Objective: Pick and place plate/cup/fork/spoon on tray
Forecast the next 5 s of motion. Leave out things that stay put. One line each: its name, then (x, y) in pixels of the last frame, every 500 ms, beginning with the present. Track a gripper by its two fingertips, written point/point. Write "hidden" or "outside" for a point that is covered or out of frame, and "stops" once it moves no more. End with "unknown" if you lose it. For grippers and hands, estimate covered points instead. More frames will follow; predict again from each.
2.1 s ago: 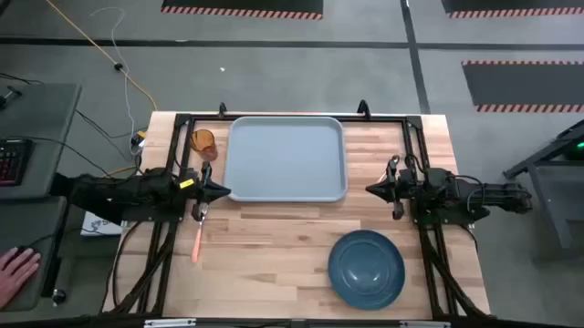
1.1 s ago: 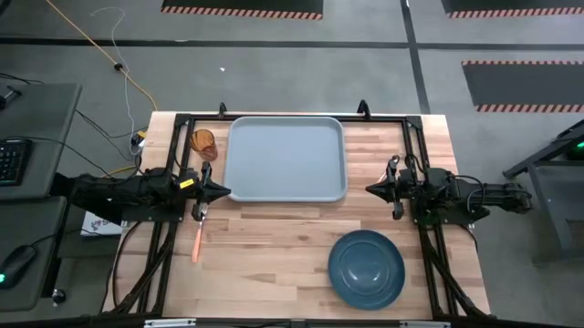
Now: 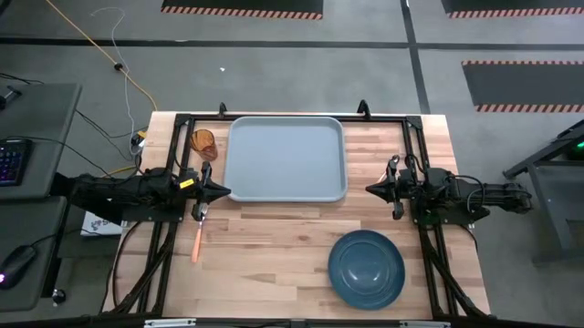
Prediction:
blue plate: (366, 270) (366, 270) (366, 270) (366, 270) (366, 270) (366, 270) (360, 268) (350, 266) (315, 216) (284, 151) (274, 156)
robot's right gripper: (366, 189)/(366, 189) (366, 189)/(366, 189) (366, 189)/(366, 189) (391, 159)/(391, 159) (390, 222)/(392, 217) (386, 237)/(392, 232) (383, 248)/(389, 244) (382, 248)/(383, 248) (342, 206)/(342, 206) (312, 159)/(312, 159) (302, 162)/(302, 162)

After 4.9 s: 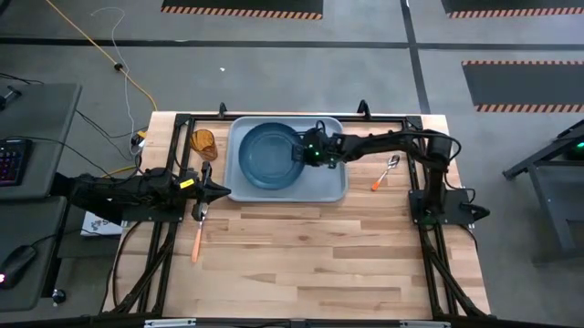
amber cup: (204, 145) (204, 145) (204, 145) (204, 145) (204, 145) (204, 145) (204, 145) (204, 145) (206, 141) (209, 130) (212, 119)
robot's left gripper: (231, 192)/(231, 193) (231, 192)/(231, 193) (231, 192)/(231, 193) (231, 192)/(231, 193) (230, 190)/(230, 191) (196, 130)/(197, 130) (194, 134)/(202, 136) (203, 143)/(213, 145) (203, 147)/(213, 149) (206, 151)/(208, 152) (224, 123)/(224, 123)
robot's right gripper: (301, 161)/(301, 161) (311, 162)/(311, 162) (309, 164)/(313, 166) (327, 168)/(333, 166) (344, 175)/(347, 174) (346, 164)/(347, 163) (343, 153)/(346, 153) stops

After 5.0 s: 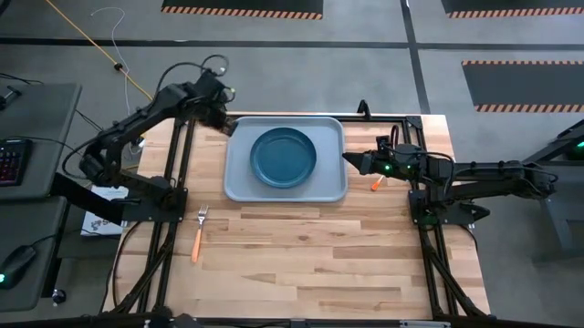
amber cup: (212, 119) (239, 120) (242, 126) stops
robot's left gripper: (224, 123)/(224, 123) (247, 125)/(247, 125) (250, 131)/(250, 131) (250, 131)/(251, 131) (249, 130)/(251, 132) (249, 132)/(253, 135) (246, 127)/(254, 133) (246, 122)/(256, 128) (255, 97)/(266, 102) (251, 82)/(258, 91) (241, 103)/(240, 111)

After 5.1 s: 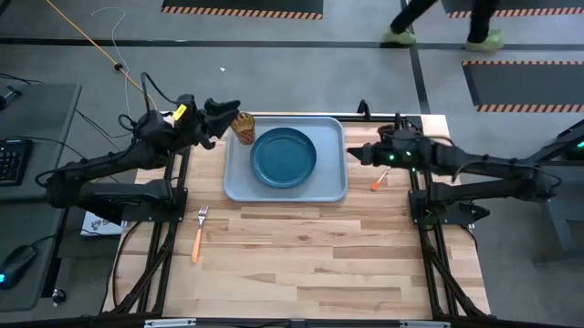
orange-handled spoon: (386, 172) (386, 172) (386, 172) (386, 172) (385, 170) (372, 156) (340, 151) (336, 163) stops
robot's left gripper: (240, 102)/(239, 110) (241, 103)/(240, 110) (241, 103)/(240, 110) (241, 103)/(240, 110) (241, 103)/(240, 109) (241, 103)/(240, 109) (241, 103)/(240, 109) (241, 103)/(240, 109) (242, 104)/(241, 110) (245, 108)/(245, 114) (247, 113)/(249, 119)
robot's right gripper: (347, 149)/(351, 149) (380, 172)/(387, 175) (389, 169)/(394, 173) (386, 169)/(391, 173) (389, 172)/(390, 172) (373, 147)/(373, 147) (335, 146)/(335, 146) (335, 161)/(335, 161) (333, 162)/(336, 162) (332, 154)/(338, 154) (336, 136)/(342, 136)

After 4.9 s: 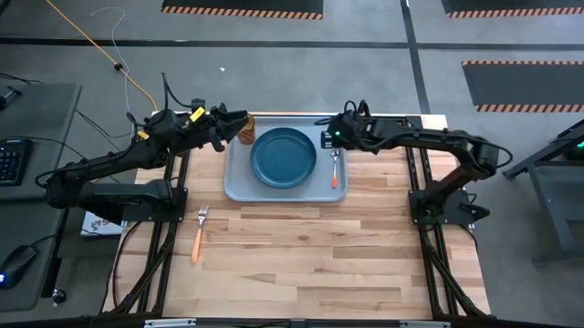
robot's left gripper: (247, 113)/(248, 119) (247, 113)/(249, 119) (247, 113)/(249, 119) (247, 113)/(249, 119) (247, 113)/(249, 119) (247, 113)/(249, 119) (249, 108)/(249, 111) (260, 167)/(263, 178) (206, 207)/(218, 214) (194, 227)/(207, 231) (198, 226)/(208, 227)
robot's right gripper: (335, 138)/(341, 138) (339, 136)/(345, 134) (353, 146)/(357, 145) (348, 149)/(348, 147) (350, 147)/(349, 146) (350, 149)/(349, 147) (348, 157)/(348, 154) stops

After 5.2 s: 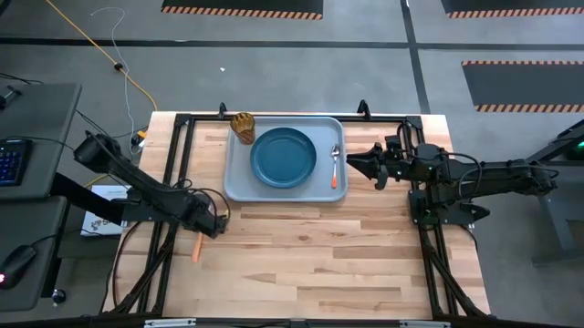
orange-handled fork: (201, 234) (216, 237) (218, 239) (218, 239) (218, 239) (237, 238) (252, 239) (249, 239) (252, 238) (263, 239) (273, 240)
robot's left gripper: (201, 227)/(208, 228) (231, 218)/(231, 218) (221, 228)/(223, 230) (218, 229)/(228, 235) (224, 231)/(225, 232) (247, 224)/(247, 224) (267, 231)/(267, 231) (264, 232)/(264, 232) (268, 227)/(268, 227) (271, 222)/(271, 221) (272, 221)/(272, 220)
robot's right gripper: (347, 160)/(347, 157) (347, 158)/(347, 155) (347, 160)/(346, 157) (346, 160)/(346, 158) (342, 162)/(342, 160) (336, 170)/(334, 168) (303, 204)/(302, 198) (293, 216)/(287, 201) (289, 219)/(284, 202) (285, 212)/(283, 205) (286, 212)/(286, 212)

